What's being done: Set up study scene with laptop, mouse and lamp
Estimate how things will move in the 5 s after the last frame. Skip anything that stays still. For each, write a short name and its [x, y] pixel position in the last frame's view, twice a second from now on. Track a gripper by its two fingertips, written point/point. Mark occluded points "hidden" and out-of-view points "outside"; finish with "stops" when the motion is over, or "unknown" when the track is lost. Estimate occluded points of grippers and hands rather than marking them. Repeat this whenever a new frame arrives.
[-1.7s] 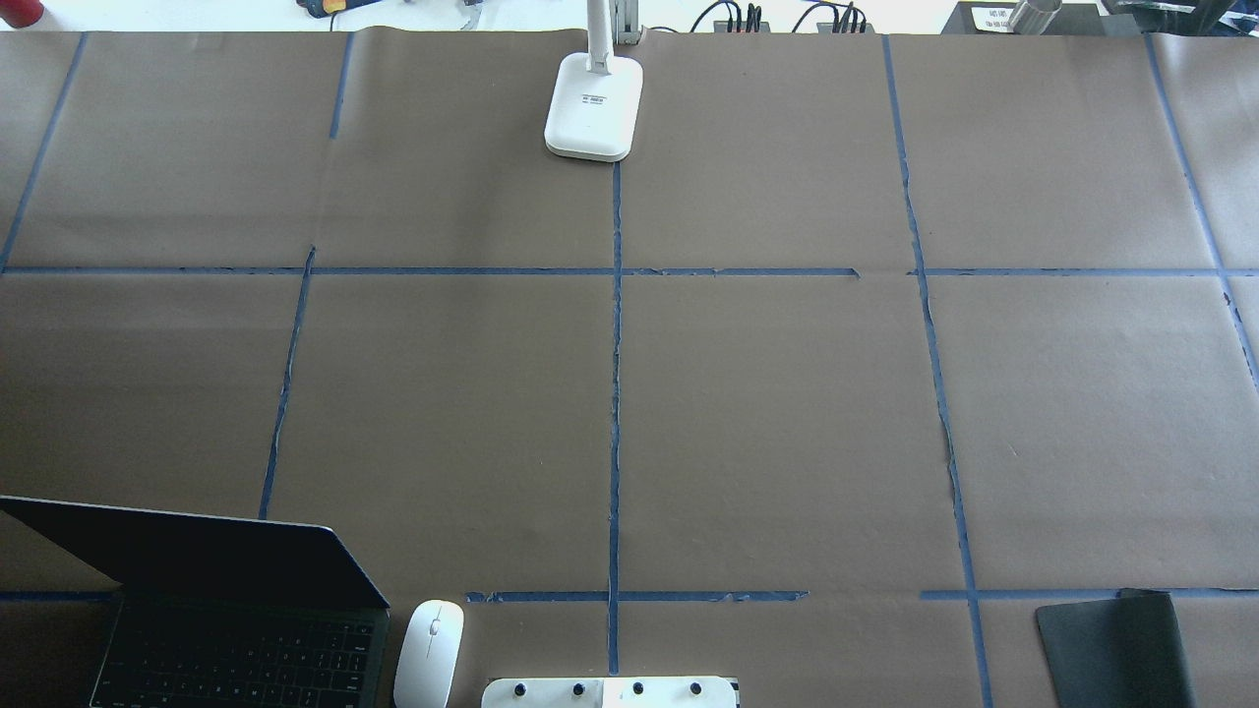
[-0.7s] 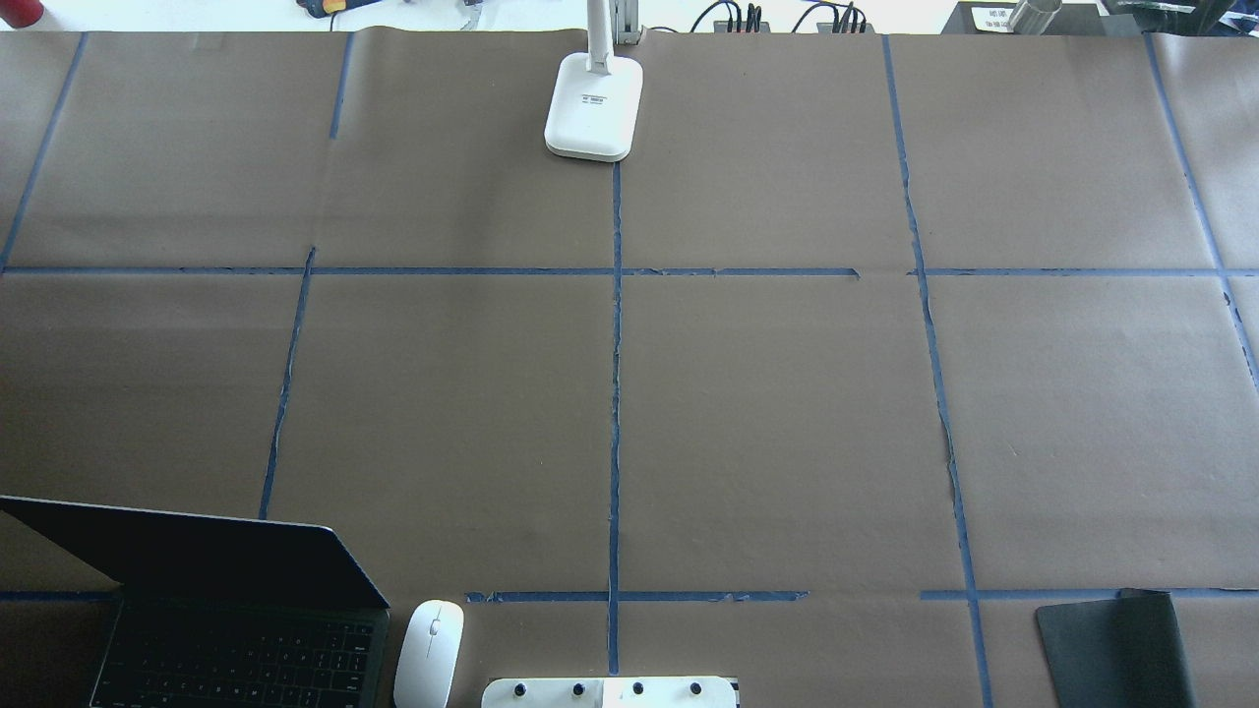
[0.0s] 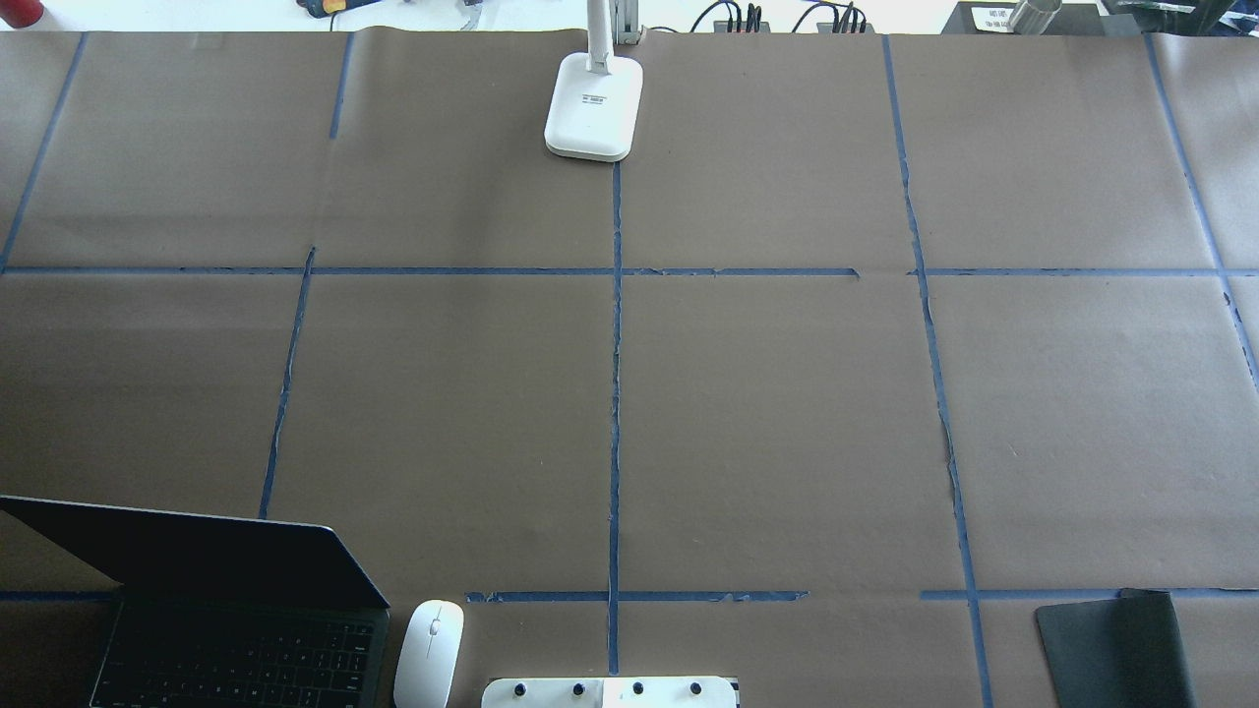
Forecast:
grey laptop: [222, 651] [222, 651] [222, 651] [222, 651] [222, 651] [222, 651] [222, 651] [222, 651] [223, 650] [229, 647] [245, 635]
robot's left gripper: outside outside outside [66, 305]/[80, 386] [153, 407]/[132, 505] [133, 440]/[100, 539] [145, 453]/[112, 547] [177, 466]/[147, 550] [181, 499]/[166, 540] [172, 523]/[170, 528] [176, 515]/[174, 520]

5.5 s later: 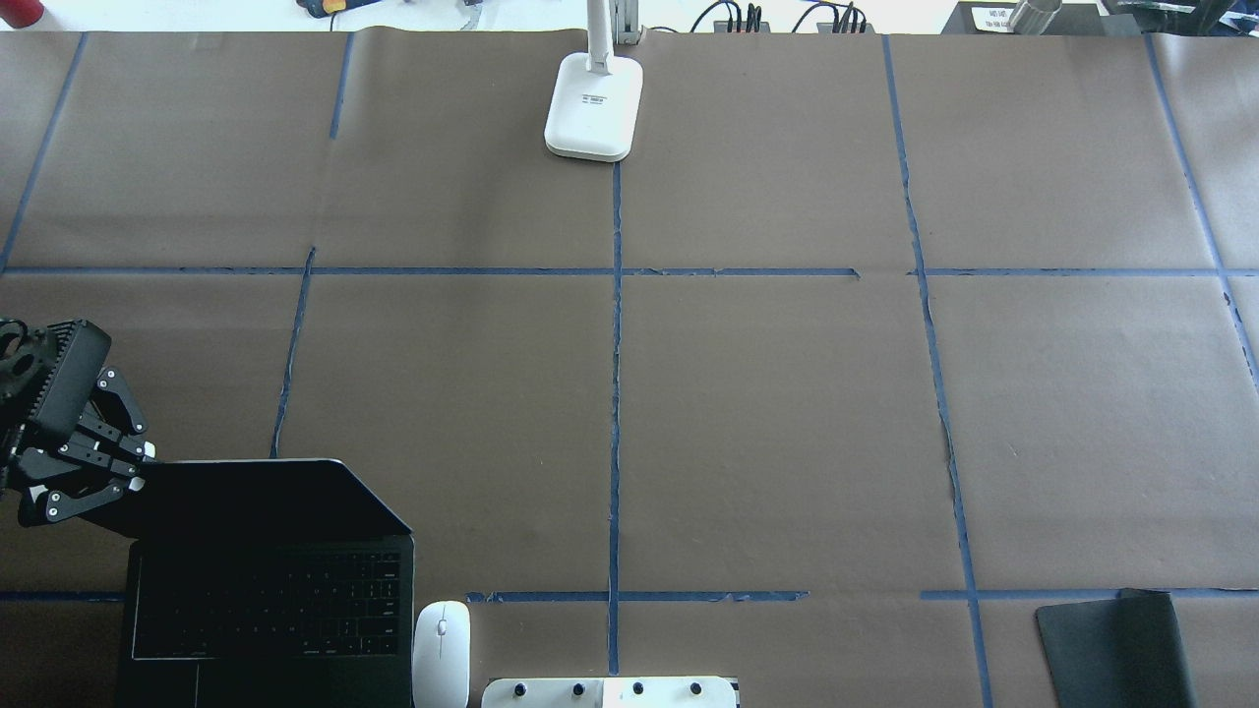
grey laptop: [256, 604] [289, 549] [326, 483] [386, 387] [458, 306] [519, 253] [542, 246] [552, 243] stops
white computer mouse: [441, 657] [480, 637] [507, 621] [535, 604] stops
robot's left gripper: [172, 481]/[170, 486] [214, 422]/[213, 428] [277, 338]/[276, 343] [343, 261]/[343, 266] [417, 196]/[417, 201] [501, 139]/[501, 143] [536, 135]/[536, 139] [535, 119]/[537, 148] [526, 83]/[531, 141] [452, 59]/[458, 120] [319, 93]/[326, 164]

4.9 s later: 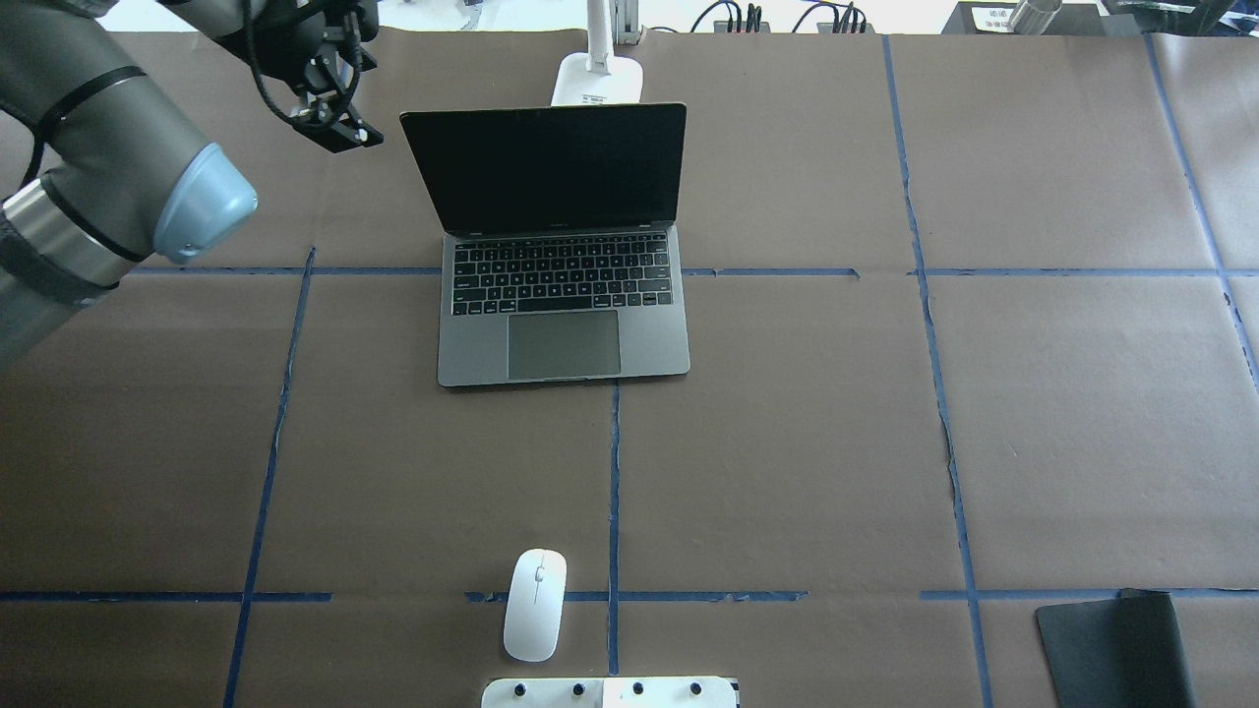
dark mouse pad: [1117, 673] [1117, 673] [1117, 673] [1117, 673] [1117, 673] [1117, 673] [1117, 673] [1117, 673] [1117, 673] [1117, 673] [1099, 648]
robot's left gripper: [356, 80]/[363, 147] [226, 124]/[237, 197] [95, 157]/[132, 214] outside/[25, 279] outside outside outside stops
robot's right gripper: outside outside outside outside [1232, 442]/outside [1116, 530]/[1188, 528] [1105, 590]/[1174, 591] [1126, 614]/[1197, 616] [1140, 625]/[1198, 626] [1154, 626]/[1167, 626] [1138, 597]/[1139, 597]

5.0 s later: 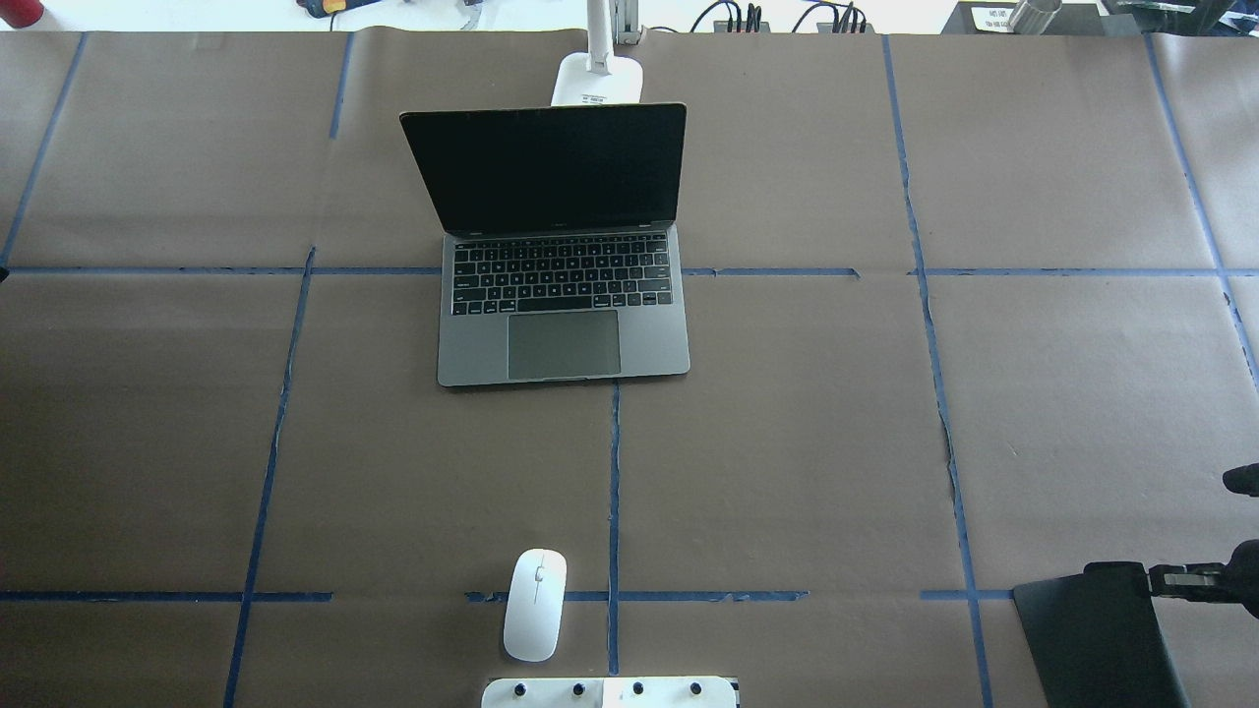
dark mouse pad: [1098, 647] [1037, 567] [928, 475] [854, 401] [819, 347] [784, 292] stops
robot's left gripper: outside outside outside outside outside outside/[0, 278] outside/[1, 278] outside/[34, 267] [75, 304]/[157, 320] [232, 391]/[321, 391] [317, 481]/[407, 466]
robot's right gripper: [1136, 593]/[1137, 593] [1083, 513]/[1084, 513] [967, 423]/[968, 423] [875, 337]/[875, 337] [840, 264]/[841, 265] [833, 249]/[835, 250] [808, 258]/[847, 272] [863, 251]/[929, 262] [1011, 265]/[1074, 259] [1197, 296]/[1255, 273] outside

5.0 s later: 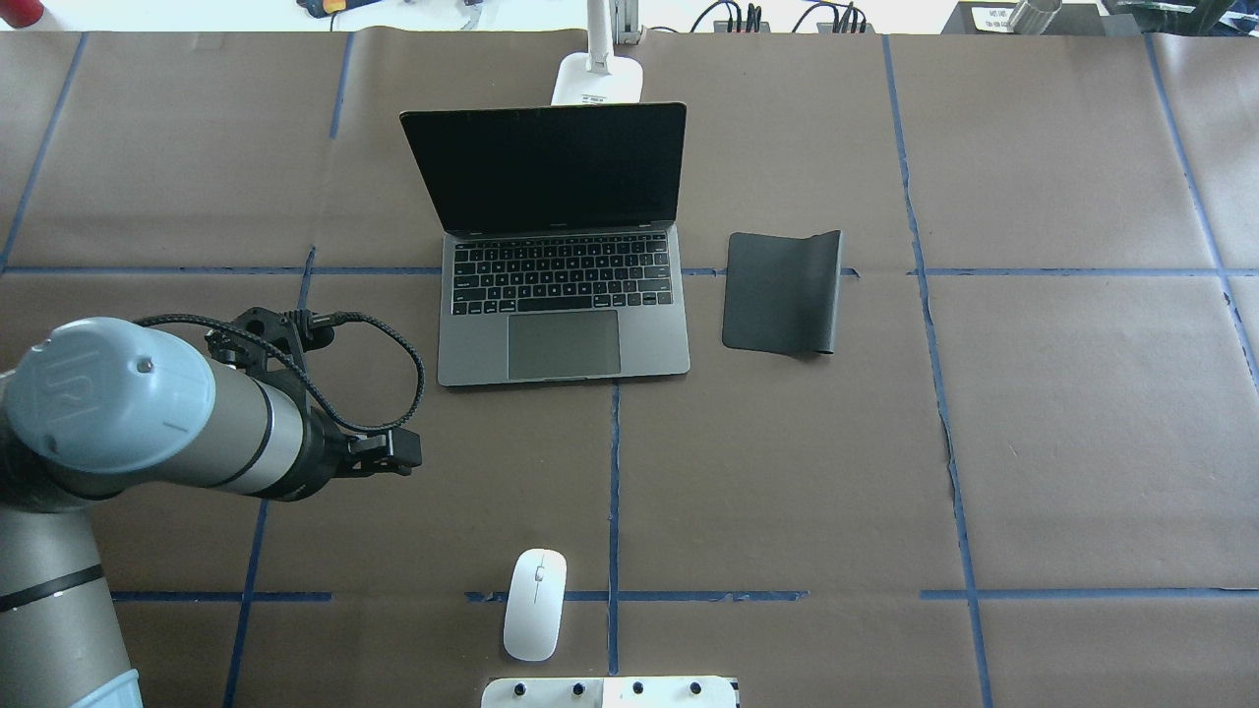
white computer mouse: [535, 604] [535, 604] [535, 604] [535, 604] [535, 604] [535, 604] [535, 604] [541, 608] [549, 576] [582, 515] [670, 406]
robot's left gripper: [321, 486]/[410, 470] [389, 584]/[478, 570] [461, 606]/[547, 603] [492, 596]/[574, 599] [506, 591]/[585, 594] [505, 591]/[582, 595] [507, 592]/[576, 596] [521, 593]/[572, 596] [527, 553]/[579, 554] [563, 483]/[615, 484] [652, 379]/[703, 377]

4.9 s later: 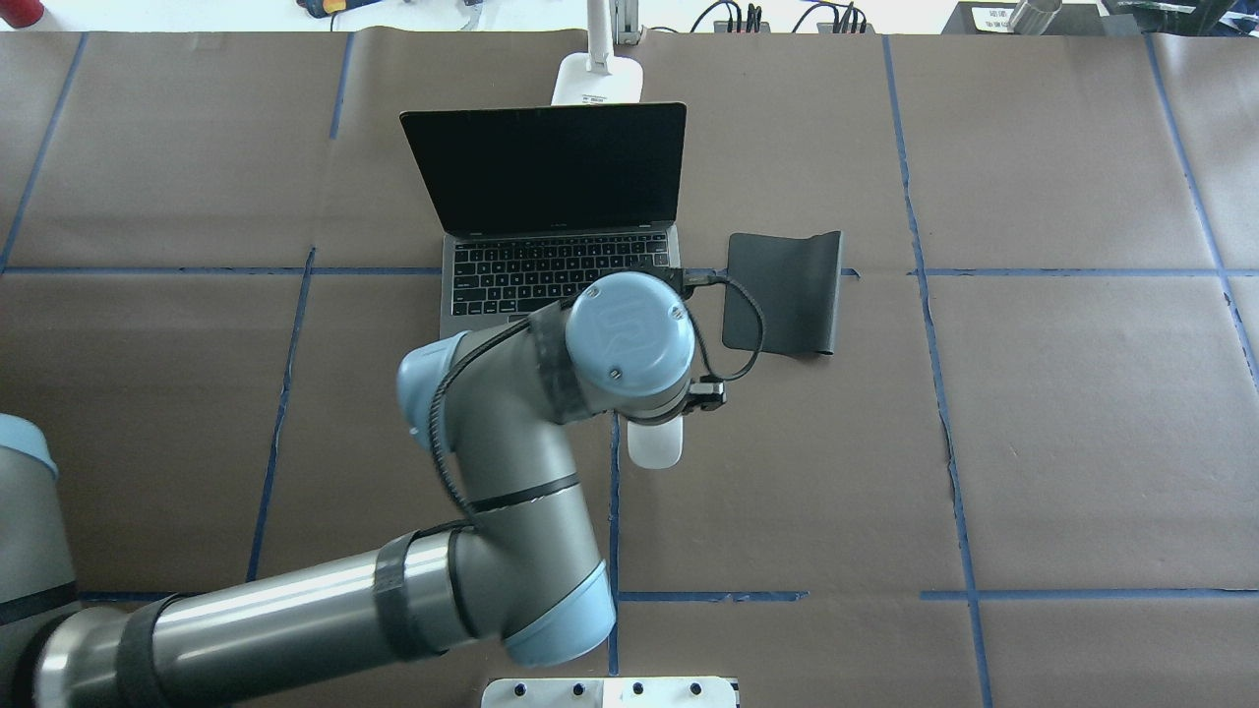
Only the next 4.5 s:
white computer mouse: [655, 421] [708, 368] [761, 315] [789, 306] [799, 317] stops
robot's left gripper: [626, 411]/[678, 410] [707, 319]/[756, 315] [750, 289]/[797, 284] [769, 294]/[815, 289] [782, 315]/[835, 310] [781, 292]/[854, 283] [748, 254]/[824, 245] [627, 269]/[703, 277] [456, 291]/[527, 318] [279, 266]/[344, 309]

